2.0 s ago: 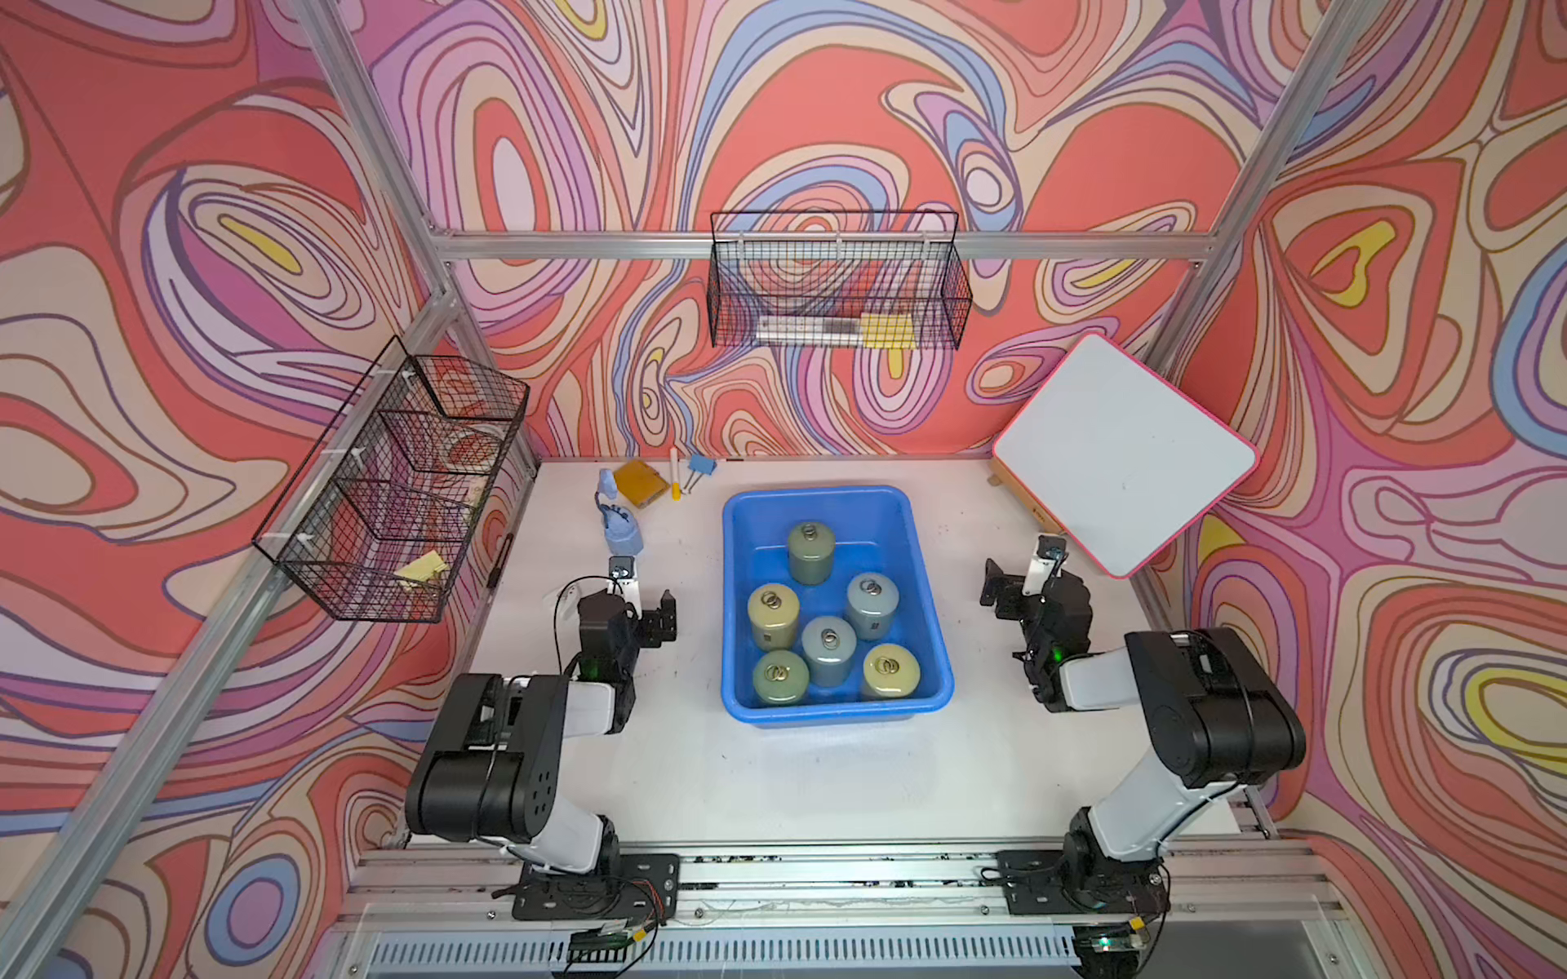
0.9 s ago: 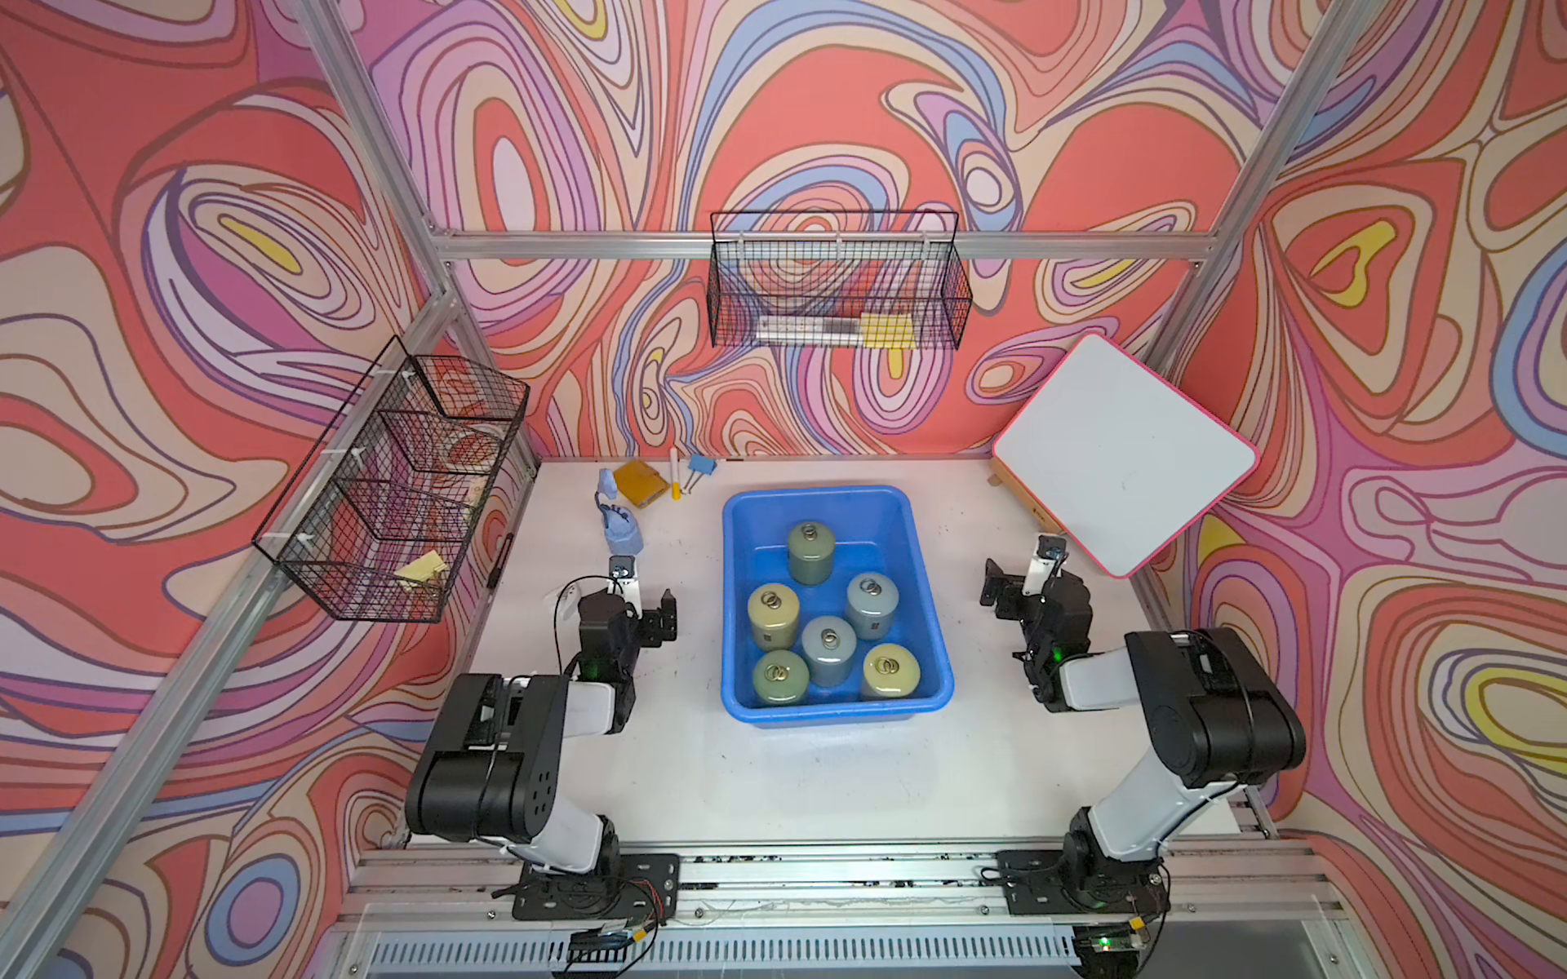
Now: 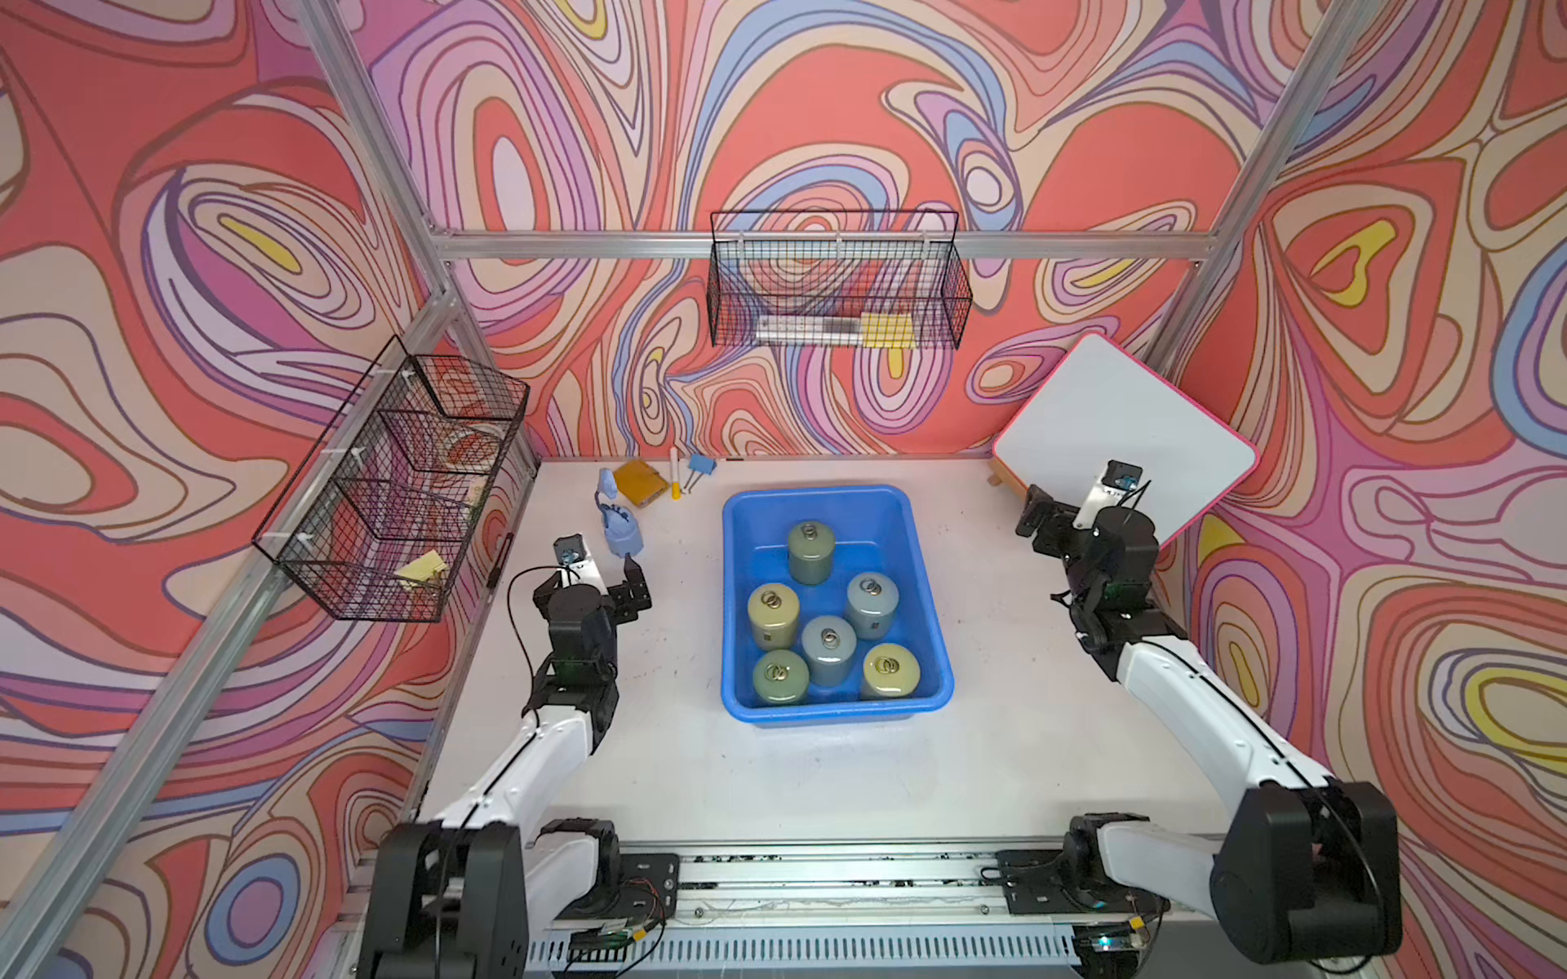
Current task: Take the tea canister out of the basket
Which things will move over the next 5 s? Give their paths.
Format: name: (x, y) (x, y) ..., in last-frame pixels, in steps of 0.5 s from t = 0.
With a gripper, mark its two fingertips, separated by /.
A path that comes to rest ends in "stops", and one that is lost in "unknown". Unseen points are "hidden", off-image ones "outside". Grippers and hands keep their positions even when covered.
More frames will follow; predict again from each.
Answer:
robot's left gripper: (564, 572)/(628, 557) (589, 574)/(651, 559) (661, 596)/(716, 590) (671, 631)/(727, 625) (673, 637)/(729, 631) (673, 641)/(729, 635) (675, 644)/(731, 637) (677, 645)/(733, 639) (699, 642)/(744, 639) (717, 647)/(746, 644) (734, 640)/(739, 639)
robot's right gripper: (1032, 490)/(1096, 508) (992, 502)/(1048, 517) (890, 542)/(944, 543) (837, 578)/(896, 568) (840, 587)/(900, 584) (843, 593)/(902, 592) (842, 596)/(896, 596) (845, 598)/(894, 598) (845, 595)/(894, 593) (846, 585)/(896, 582) (850, 568)/(901, 565)

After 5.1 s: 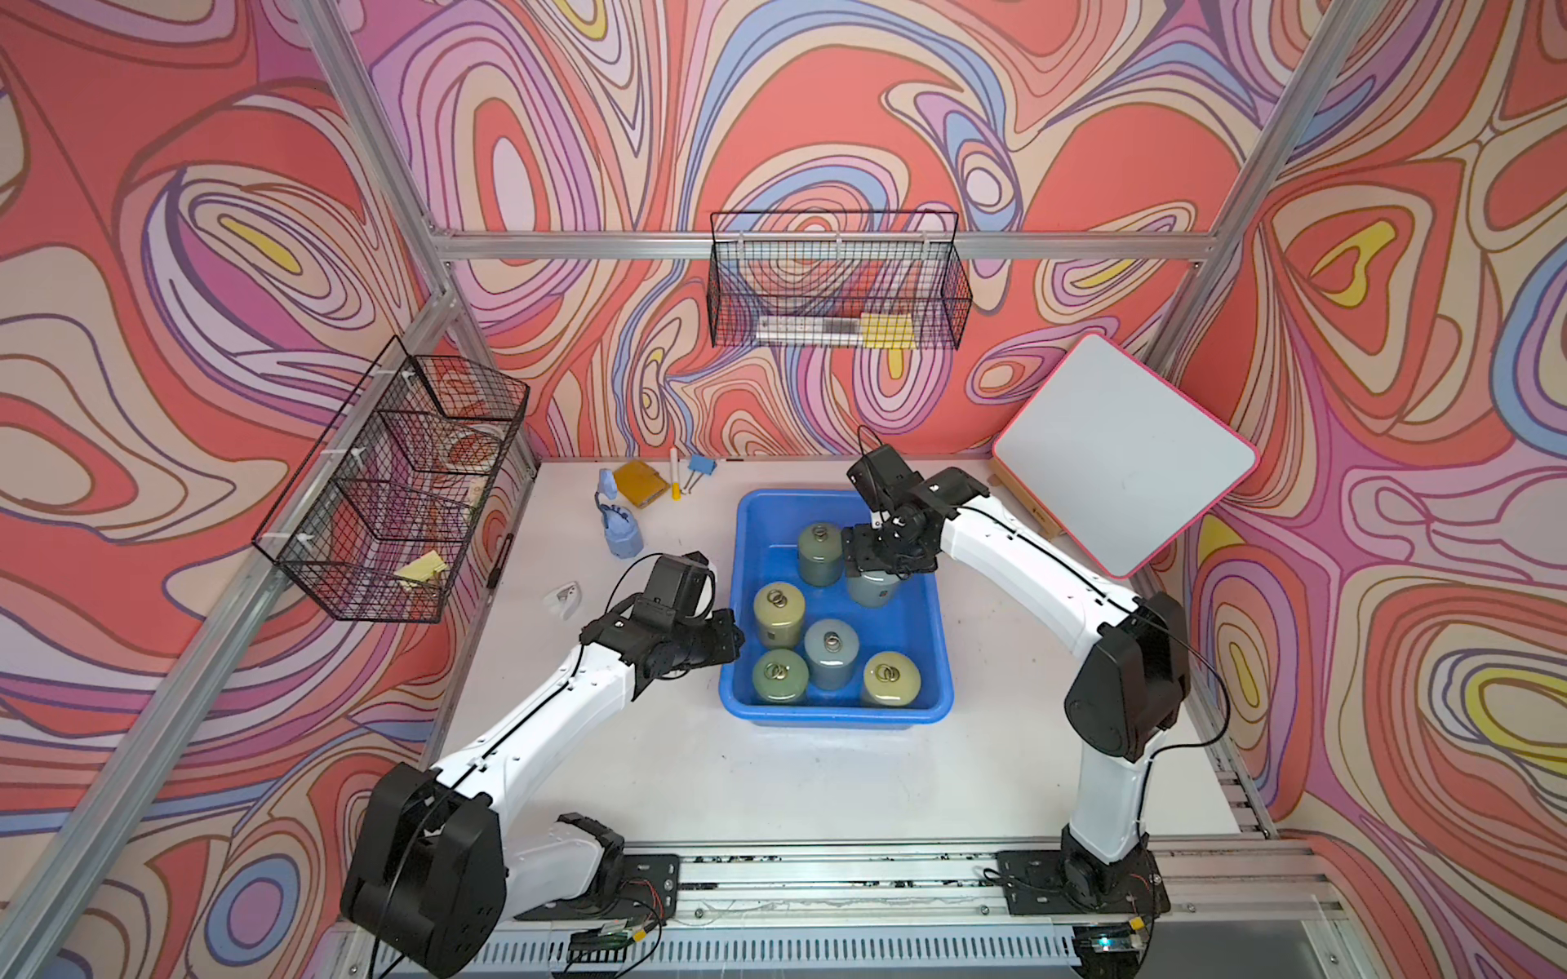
blue plastic basket: (835, 609) (847, 597) (852, 563) (850, 536) stops
blue-grey tea canister: (872, 575) (881, 565) (889, 563) (899, 578) (882, 616) (841, 658) (810, 690) (795, 703) stops
blue-grey tea canister: (832, 651) (840, 641) (845, 602) (845, 575) stops
yellow tea canister: (891, 680) (899, 668) (906, 624) (904, 592) hidden hidden (899, 583) stops
green tea canister: (781, 678) (791, 666) (801, 627) (801, 595) stops
yellow tea canister: (779, 612) (788, 602) (796, 570) (796, 543) stops
green tea canister: (820, 551) (828, 543) (830, 514) (828, 494) stops
robot's left gripper: (733, 640)/(741, 639) (741, 627)/(751, 624) (752, 592)/(761, 589) (754, 564)/(762, 560) (717, 555)/(764, 531) (683, 573)/(736, 553) (648, 629)/(706, 615) (645, 645)/(704, 630) stops
robot's right gripper: (851, 564)/(902, 561) (860, 556)/(912, 552) (866, 552)/(920, 547) (874, 559)/(929, 552) (861, 606)/(914, 592) (801, 657)/(850, 631) (783, 692)/(832, 665) (771, 705)/(818, 678) (765, 714)/(812, 687) (758, 718)/(812, 687) (748, 704)/(805, 671)

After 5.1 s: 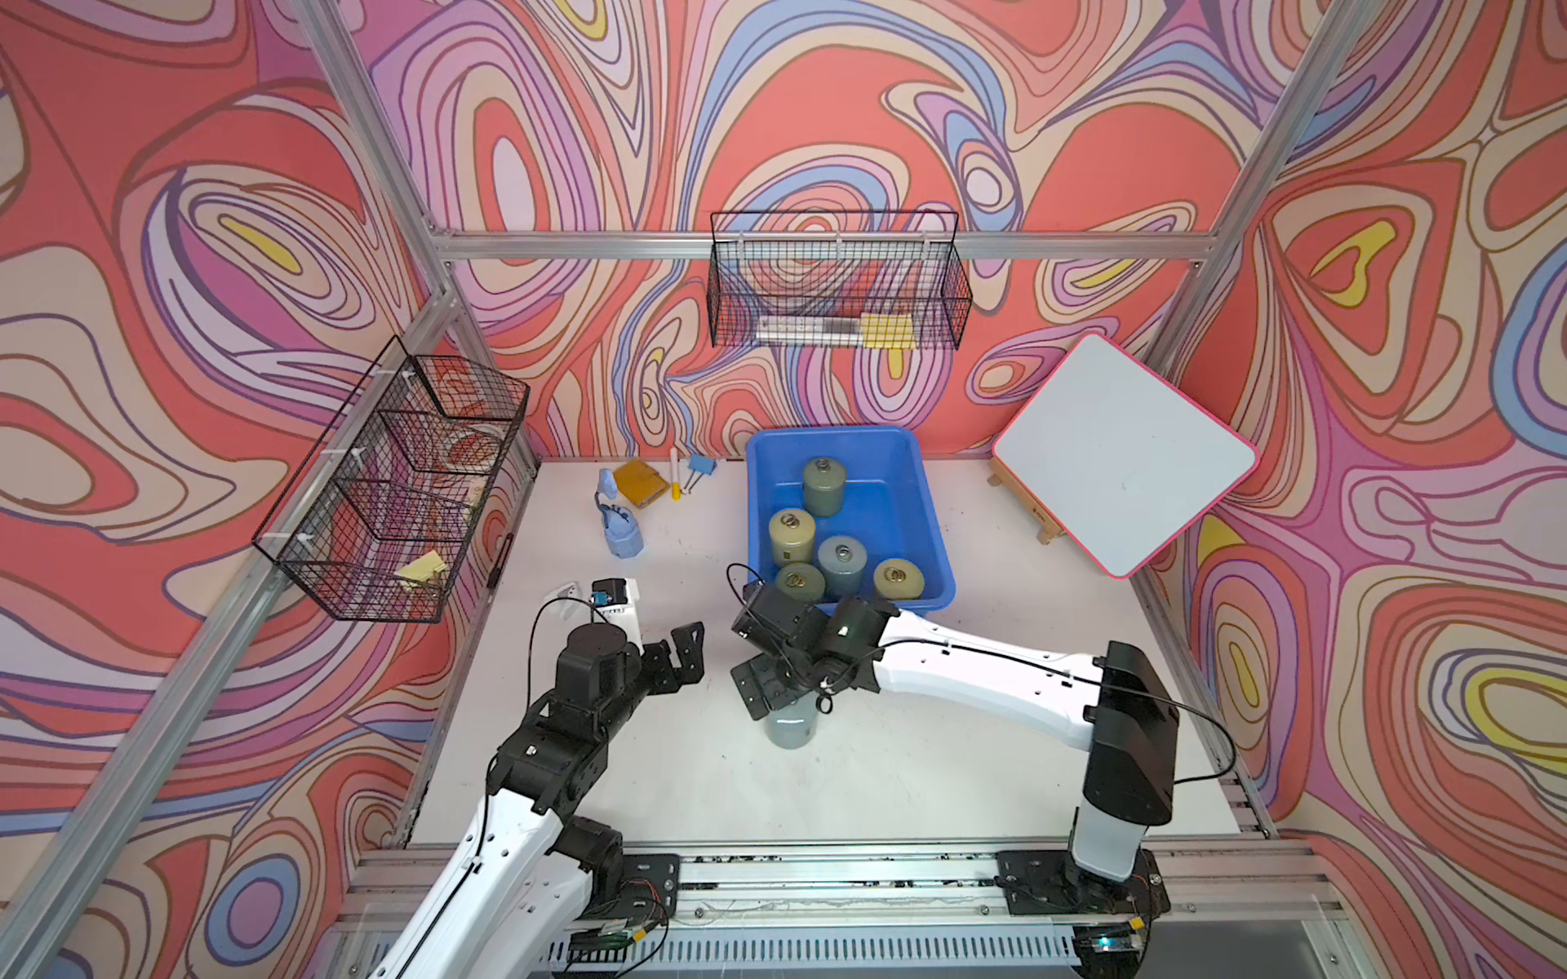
blue-grey tea canister: (842, 565) (842, 565) (842, 565) (842, 565) (842, 565) (842, 565) (842, 565) (844, 565) (846, 562) (857, 539) (873, 559)
robot's right gripper: (746, 691)/(804, 658) (808, 583)/(869, 565) (825, 555)/(882, 541) (819, 552)/(874, 540) (816, 557)/(870, 544) (817, 560)/(867, 548) (817, 560)/(866, 548) (820, 560)/(863, 550) (823, 555)/(869, 544) (835, 524)/(884, 514) (850, 535)/(903, 525)

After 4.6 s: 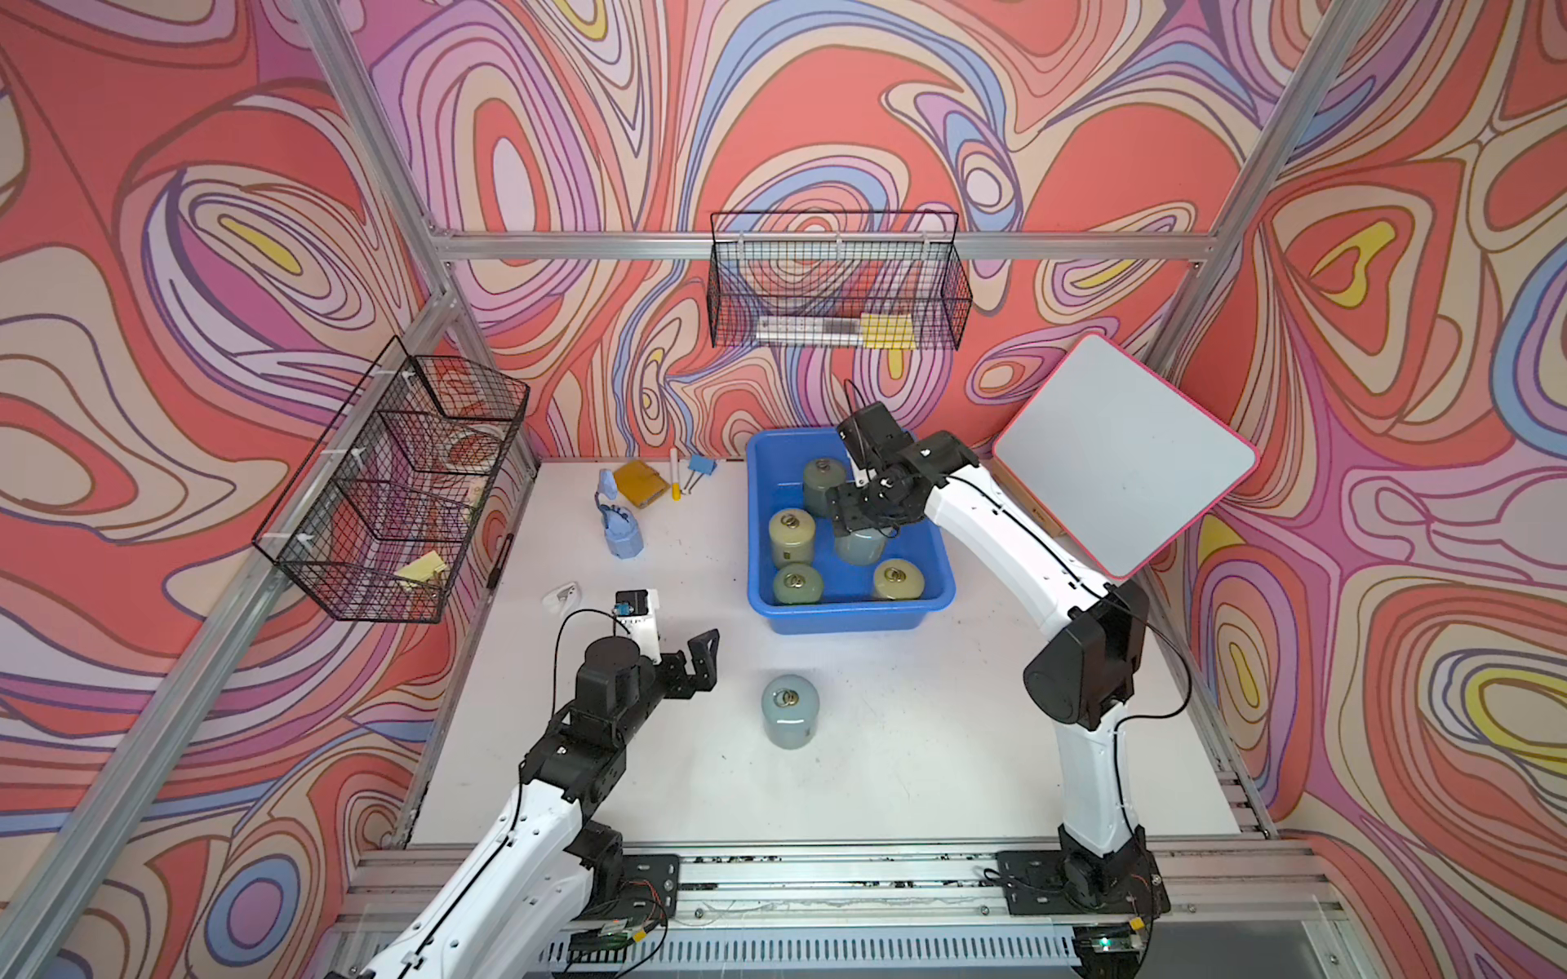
blue-grey tea canister: (859, 534) (877, 565) (872, 653) (866, 683) (860, 698) stops
robot's right gripper: (838, 519)/(887, 510) (851, 548)/(904, 537) (847, 637)/(903, 620) (844, 681)/(898, 666) (832, 687)/(885, 677) (832, 691)/(885, 682) (825, 692)/(886, 682) (825, 664)/(889, 652) (864, 603)/(932, 589) (879, 577)/(941, 570) (865, 573)/(925, 567)

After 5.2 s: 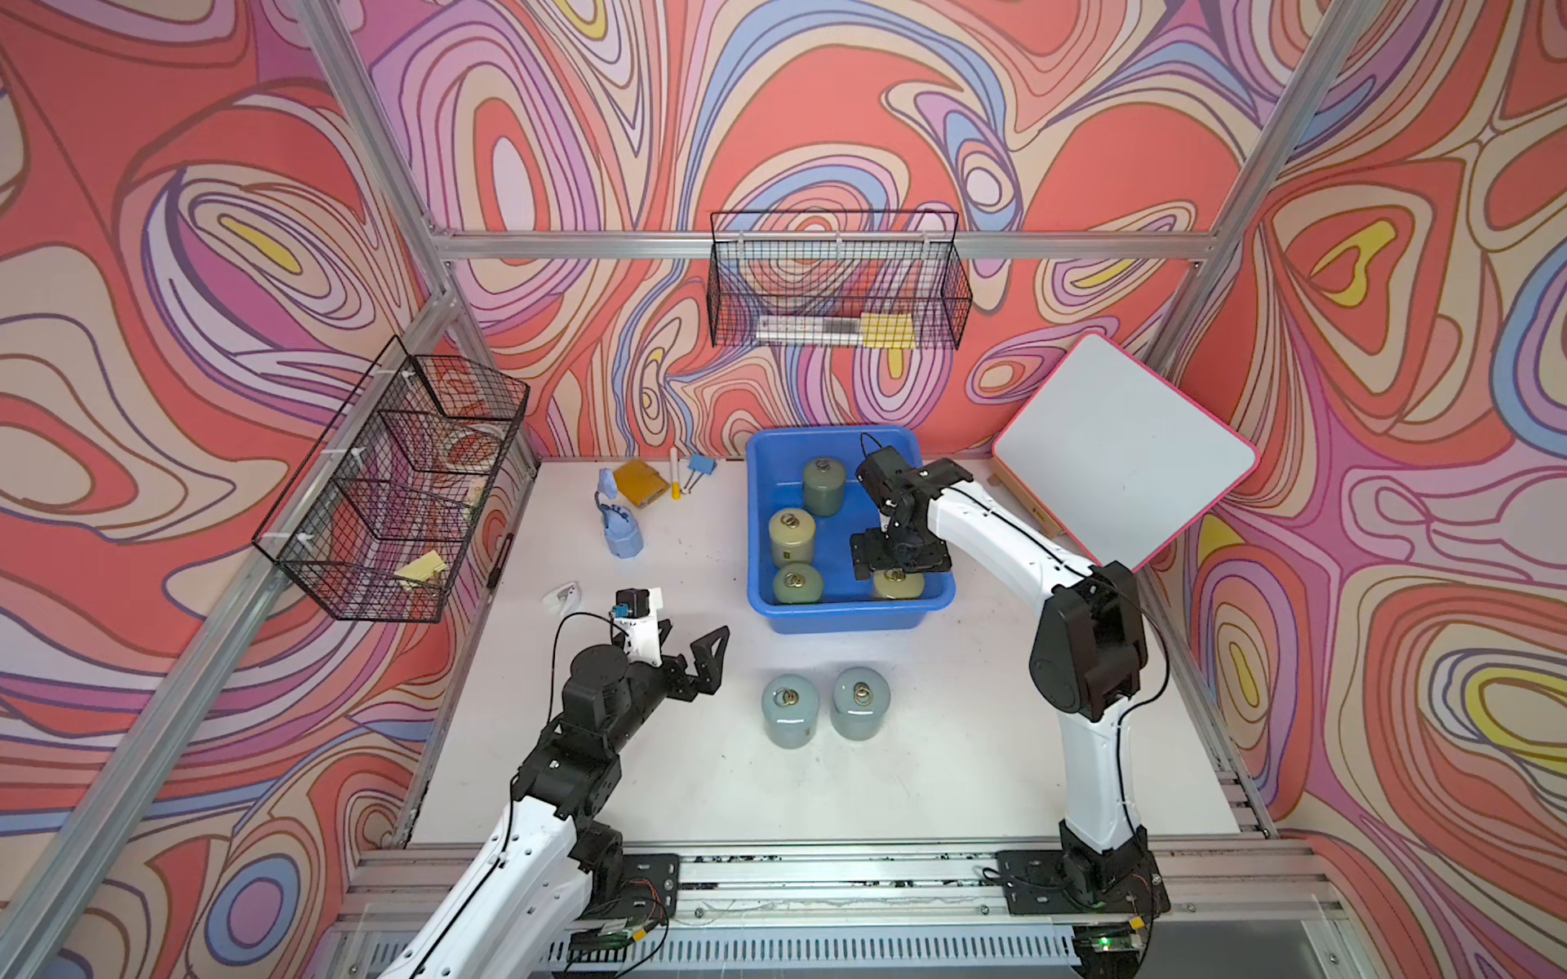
yellow tea canister: (899, 583) (899, 583) (894, 579) (895, 573) (903, 562) (914, 575) (927, 624) (940, 673) (940, 696) stops
robot's left gripper: (671, 624)/(726, 631) (671, 624)/(726, 631) (671, 624)/(726, 631) (671, 624)/(726, 631) (671, 624)/(726, 631) (671, 624)/(726, 631) (670, 624)/(725, 631) (677, 580)/(733, 581) (691, 589)/(749, 587) (695, 592)/(754, 589) (704, 590)/(764, 590)
robot's right gripper: (864, 574)/(923, 569) (865, 583)/(919, 577) (866, 584)/(913, 579) (867, 576)/(914, 570) (872, 548)/(923, 543) (899, 549)/(954, 545) (932, 641)/(989, 641) (919, 677)/(975, 676) (917, 684)/(972, 684) (913, 688)/(967, 688) (904, 683)/(968, 684)

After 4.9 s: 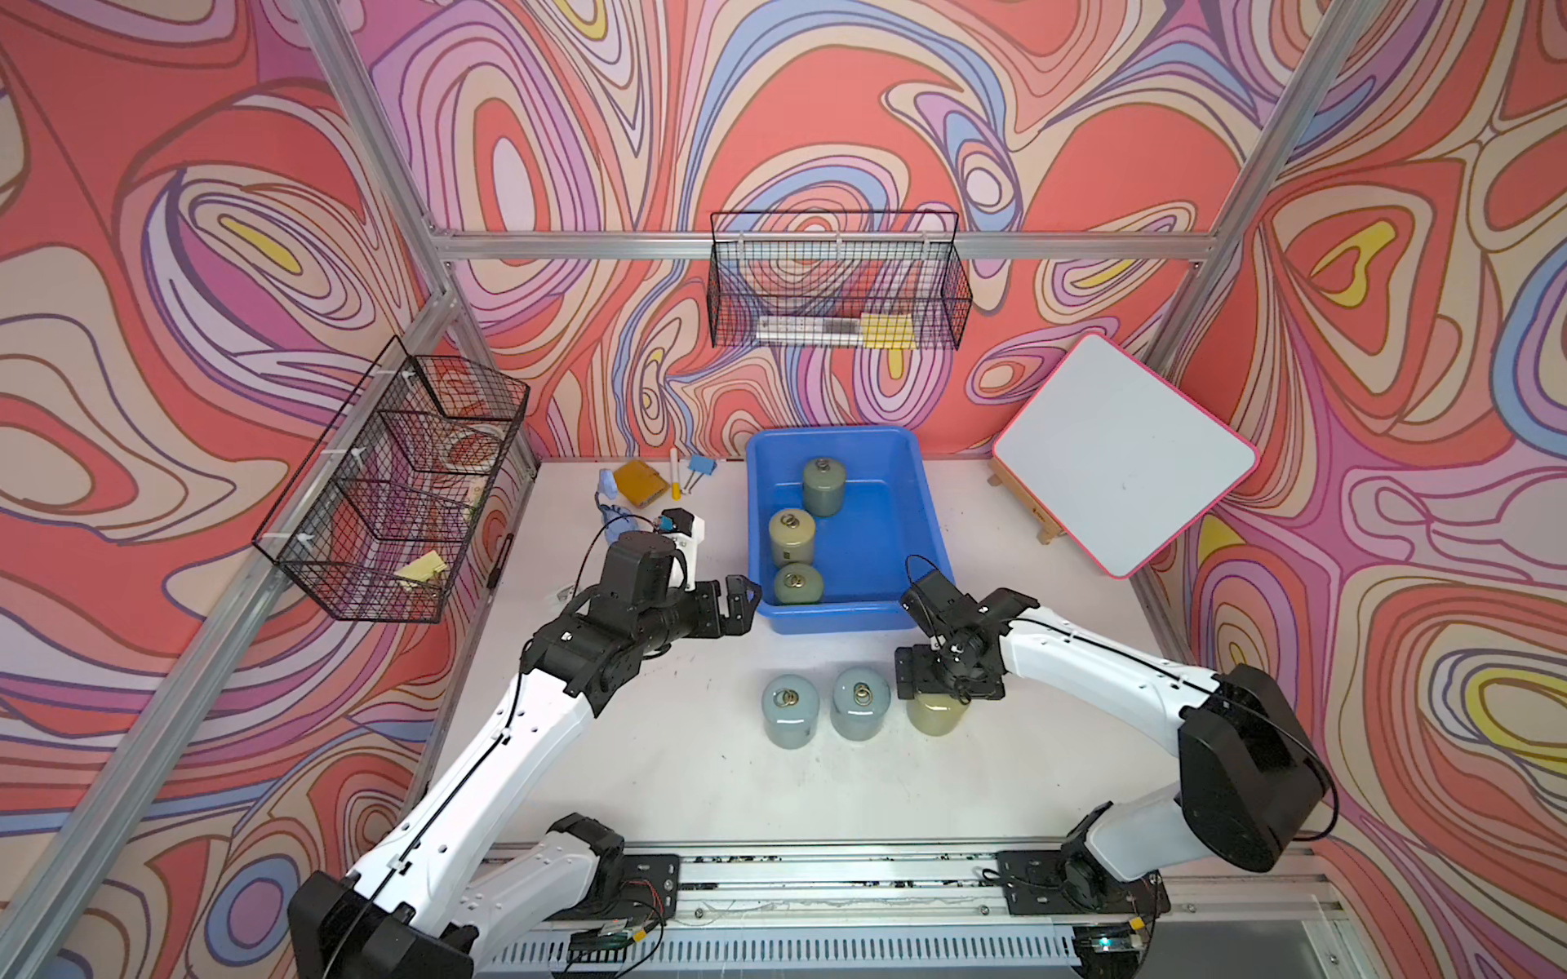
robot's left gripper: (701, 593)/(760, 592) (742, 569)/(805, 579) (767, 538)/(828, 547) (773, 551)/(831, 545) (771, 543)/(826, 528) (771, 541)/(823, 524) (777, 531)/(830, 521) (789, 525)/(842, 523) (793, 521)/(841, 523) (795, 521)/(840, 524) (796, 507)/(842, 512)
robot's right gripper: (905, 687)/(968, 687) (913, 635)/(979, 636) (933, 618)/(1002, 616) (943, 601)/(1012, 605) (944, 570)/(1011, 577) stops

